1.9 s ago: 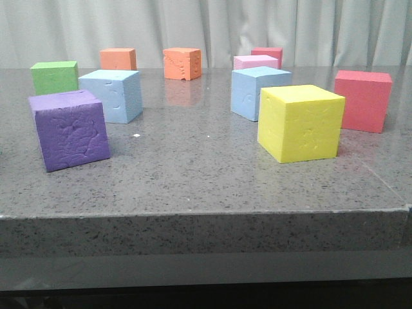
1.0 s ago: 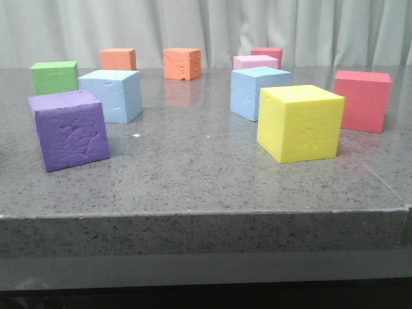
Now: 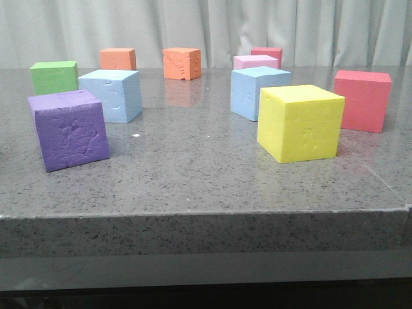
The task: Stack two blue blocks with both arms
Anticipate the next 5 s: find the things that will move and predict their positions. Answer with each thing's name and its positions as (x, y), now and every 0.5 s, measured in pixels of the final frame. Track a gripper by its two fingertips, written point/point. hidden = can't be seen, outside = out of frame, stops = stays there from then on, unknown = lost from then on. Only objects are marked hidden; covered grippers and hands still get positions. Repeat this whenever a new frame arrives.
light blue foam block: (261, 93) (261, 93) (261, 93) (261, 93) (261, 93) (261, 93) (261, 93) (261, 93) (261, 93) (260, 91) (259, 79)
robot's right gripper: outside outside outside outside outside outside outside outside (235, 12)/(276, 19) (227, 65)/(265, 68) (233, 68)/(262, 70)

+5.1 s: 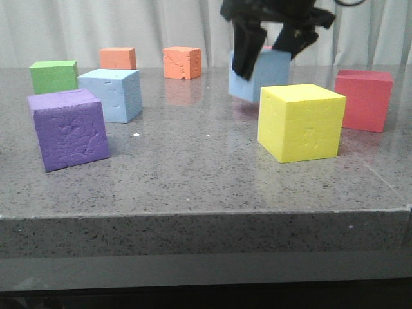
light blue foam block: (259, 76) (196, 55) (187, 102) stops
robot's right gripper: (230, 54)/(259, 57) (160, 34)/(197, 39) (151, 83)/(190, 87) (142, 69)/(193, 76) (137, 11)/(189, 23) outside outside outside outside outside outside

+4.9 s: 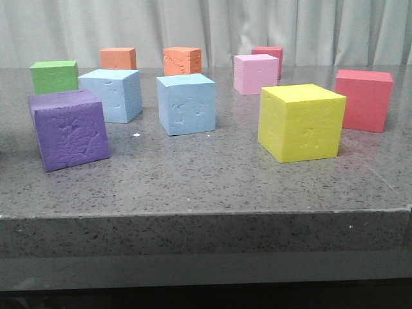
light blue foam block: (111, 96) (111, 96) (111, 96) (111, 96) (112, 85) (124, 42) (168, 45) (186, 53) stops
robot's left gripper: outside outside (91, 33)/(135, 30) (97, 55)/(139, 53) (103, 54)/(133, 53) outside outside (175, 9)/(206, 3) (171, 18)/(214, 11) outside outside

